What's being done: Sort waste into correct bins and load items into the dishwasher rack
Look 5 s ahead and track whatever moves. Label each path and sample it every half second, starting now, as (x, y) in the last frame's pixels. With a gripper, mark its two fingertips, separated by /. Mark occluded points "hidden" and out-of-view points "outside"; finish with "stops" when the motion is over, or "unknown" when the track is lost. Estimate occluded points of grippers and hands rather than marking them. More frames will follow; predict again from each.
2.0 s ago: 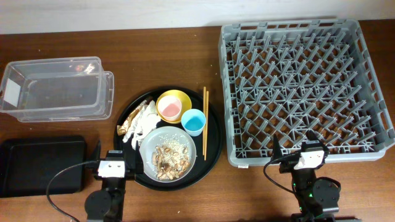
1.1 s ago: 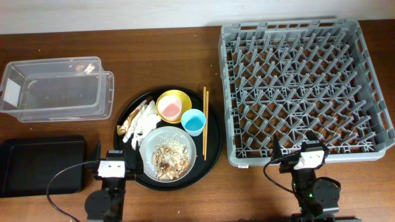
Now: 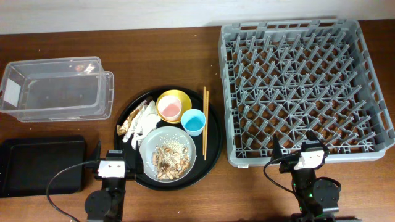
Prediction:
crumpled white napkin: (142, 123) (142, 123) (142, 123) (142, 123) (142, 123) (143, 123) (139, 111) (120, 93) (89, 89) (79, 93) (79, 93)
left gripper: (99, 141)/(137, 142) (108, 139)/(145, 144) (120, 130)/(153, 142) (132, 121)/(162, 140) (140, 110)/(150, 126) (145, 108)/(151, 124) (141, 108)/(146, 120) (121, 93)/(129, 106) (92, 77)/(106, 92) (140, 99)/(142, 118) (143, 106)/(143, 123)

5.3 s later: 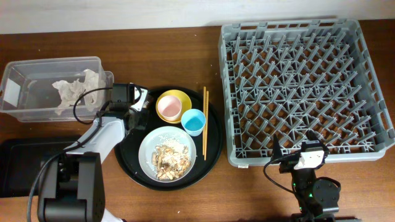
gold wrapper: hidden (117, 109) (92, 96) (81, 90) stops
blue cup: (193, 122) (193, 122) (193, 122) (193, 122) (193, 122) (193, 122) (193, 122) (195, 120) (206, 111) (216, 101) (235, 95)
left gripper: (145, 110)/(144, 126) (126, 106)/(130, 113) (102, 96)/(113, 98) (96, 104)/(111, 111) (92, 125)/(108, 141) (64, 141)/(77, 155) (60, 146)/(73, 156) stops
right gripper: (275, 136)/(310, 131) (275, 136)/(310, 131) (275, 136)/(310, 131) (275, 136)/(310, 131) (275, 136)/(310, 131) (270, 146)/(295, 136) (246, 161)/(249, 142) (197, 139)/(196, 124) (202, 125)/(204, 113) (207, 110)/(211, 103) (229, 98)/(233, 93)

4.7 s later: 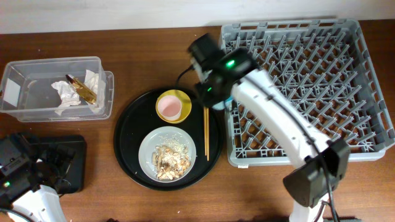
blue cup: (220, 97) (245, 94) (270, 90) (287, 96) (289, 108) (289, 108) (281, 108) (274, 108) (274, 108) (277, 81) (282, 76)
right gripper: (209, 104)/(214, 99) (242, 94)/(245, 89) (275, 84)/(276, 80) (299, 79)/(299, 75) (299, 85)/(302, 82) (284, 95)/(292, 97) (269, 91)/(274, 89) (260, 93)/(264, 88) (261, 110)/(268, 106) (277, 78)/(279, 74) (291, 69)/(291, 65)

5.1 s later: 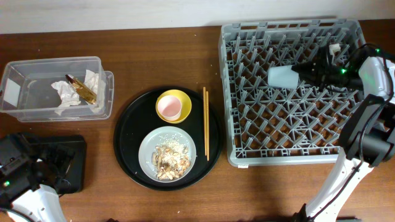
blue cup: (283, 77) (288, 82) (292, 84) stops
pink cup: (170, 107) (170, 107) (170, 107) hidden (267, 31) (279, 53) (283, 60) (281, 59) (268, 41) (244, 52) (241, 51)
right gripper: (293, 70)/(293, 67) (256, 61)/(256, 54) (214, 68)/(218, 59) (165, 108)/(174, 100) (237, 52)/(240, 47) (264, 42)/(264, 38) (274, 52)/(282, 54) (275, 58)/(284, 63) (271, 49)/(272, 41) (252, 59)/(254, 52) (244, 46)/(245, 39)

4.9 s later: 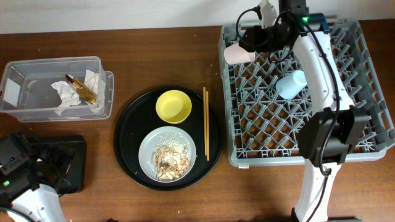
pink cup: (239, 54) (253, 41) (263, 51) (274, 69) stops
yellow bowl: (173, 107) (173, 107) (173, 107) (173, 107) (173, 107) (173, 107) (173, 107) (212, 98) (250, 89) (281, 84) (284, 97)
right gripper: (242, 48)/(244, 41) (256, 40)/(255, 36) (273, 51)/(272, 47) (309, 56)/(311, 53) (272, 77)/(281, 80) (213, 93)/(222, 94) (154, 110)/(162, 107) (196, 95)/(201, 91) (239, 80)/(240, 75) (274, 71)/(274, 67) (283, 87)/(285, 86)

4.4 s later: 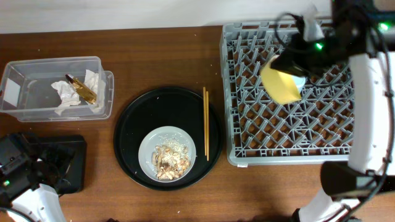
yellow bowl: (281, 81) (284, 95) (286, 108) (288, 117) stops
wooden chopstick: (207, 126) (207, 126) (207, 126) (207, 126) (207, 126) (208, 126) (227, 104) (258, 69) (254, 88) stops
wooden chopstick: (205, 121) (205, 121) (205, 121) (205, 121) (205, 121) (205, 121) (199, 124) (191, 129) (191, 129) (191, 129) (200, 103)
right gripper: (273, 68)/(272, 63) (281, 84)/(283, 82) (289, 99)/(294, 101) (307, 98)/(305, 91) (249, 108)/(254, 102) (200, 118)/(209, 116) (224, 99)/(228, 98) (256, 66)/(260, 66) (225, 80)/(234, 79) (183, 115)/(193, 115) (195, 88)/(201, 87)

